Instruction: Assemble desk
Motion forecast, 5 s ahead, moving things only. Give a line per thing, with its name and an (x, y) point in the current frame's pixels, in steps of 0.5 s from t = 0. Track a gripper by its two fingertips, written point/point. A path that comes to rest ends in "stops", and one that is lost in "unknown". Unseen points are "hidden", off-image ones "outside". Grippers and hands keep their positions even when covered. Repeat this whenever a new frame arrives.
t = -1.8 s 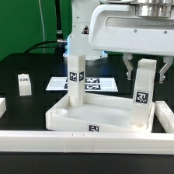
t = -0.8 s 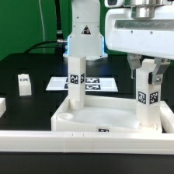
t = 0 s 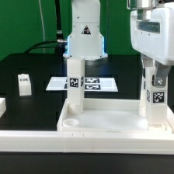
white table leg: (156, 97) (159, 97) (160, 98) (160, 98) (160, 98) (160, 98) (160, 98) (160, 98) (161, 98) (161, 98) (162, 99)
gripper: (150, 79)/(155, 83) (146, 77)/(169, 85) (145, 78)/outside (142, 79)/outside (143, 80)/outside (152, 81)/(170, 81) (152, 80)/(169, 81) (153, 80)/(168, 83) (156, 80)/(166, 84) (150, 78)/outside (148, 80)/outside

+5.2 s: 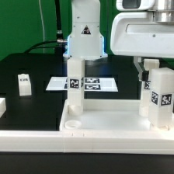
white square tabletop: (113, 121) (113, 121) (113, 121) (110, 120) (109, 119) (111, 120) (113, 121) stops
white table leg: (162, 99) (162, 99) (162, 99) (160, 99) (158, 99) stops
white table leg: (76, 86) (76, 86) (76, 86) (73, 85) (72, 85) (74, 86) (76, 86) stops
white table leg: (149, 88) (149, 88) (149, 88) (146, 87) (144, 87) (146, 87) (149, 88) stops
gripper: (148, 80)/outside (146, 82)/outside (144, 83)/outside (152, 83)/(167, 83) (151, 82)/(168, 83) (151, 83)/(167, 85) (154, 83)/(165, 86) (146, 81)/(172, 87) (141, 83)/outside (140, 84)/outside (140, 85)/(172, 84)

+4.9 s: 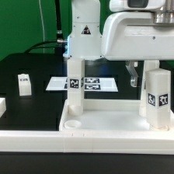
white square tabletop: (113, 121) (111, 120) (106, 117) (108, 117) (112, 119) stops
white table leg: (158, 100) (157, 100) (154, 100) (154, 100) (157, 101) (159, 101) (159, 101) (161, 101) stops
white table leg: (76, 86) (75, 86) (72, 83) (75, 83) (76, 85) stops
white table leg: (149, 88) (148, 88) (144, 88) (146, 87) (148, 88) stops
gripper: (140, 85)/outside (145, 85)/(167, 84) (148, 85)/(163, 85) (147, 85)/(164, 85) (150, 86)/(166, 88) (152, 85)/(164, 88) (148, 84)/(169, 90) (144, 84)/outside (146, 84)/outside (152, 85)/outside (153, 86)/outside

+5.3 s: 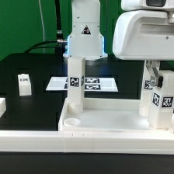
gripper: (160, 85)/(172, 85) (155, 86)/(171, 86) (153, 86)/(170, 88) (154, 85)/(166, 88) (149, 83)/outside (144, 84)/outside (147, 85)/outside (150, 86)/outside (157, 86)/(172, 86) (157, 86)/(172, 86) (155, 86)/(172, 88)

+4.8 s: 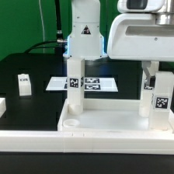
white square tabletop: (112, 120) (113, 121) (113, 121) (113, 121) (113, 121) (113, 121) (113, 120) (112, 119) (111, 118) (109, 117) (107, 116)
white table leg: (161, 102) (161, 103) (162, 103) (162, 103) (162, 103) (162, 102) (162, 102) (162, 102) (161, 102) (156, 101) (152, 101)
white table leg: (76, 86) (76, 86) (76, 86) (76, 86) (76, 86) (76, 86) (76, 85) (76, 84) (77, 83) (76, 83) (75, 82)
white table leg: (149, 88) (149, 88) (149, 88) (149, 88) (149, 88) (149, 88) (149, 88) (149, 88) (148, 87) (147, 87) (145, 86)
gripper: (155, 86)/(172, 87) (155, 86)/(171, 88) (155, 86)/(168, 89) (150, 84)/outside (150, 85)/outside (148, 87)/outside (153, 88)/outside (151, 89)/outside (159, 89)/(172, 88) (152, 89)/(169, 89) (140, 87)/(156, 90)

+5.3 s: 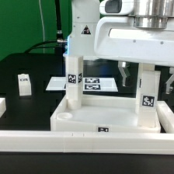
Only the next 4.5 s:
gripper: (133, 86)/(160, 91) (101, 57)/(137, 59) (89, 57)/(125, 59) (62, 60)/(96, 62) (41, 64)/(74, 66) (8, 68)/(39, 72) outside/(31, 73) outside/(29, 74) (7, 77)/(36, 75) (6, 79)/(33, 76)

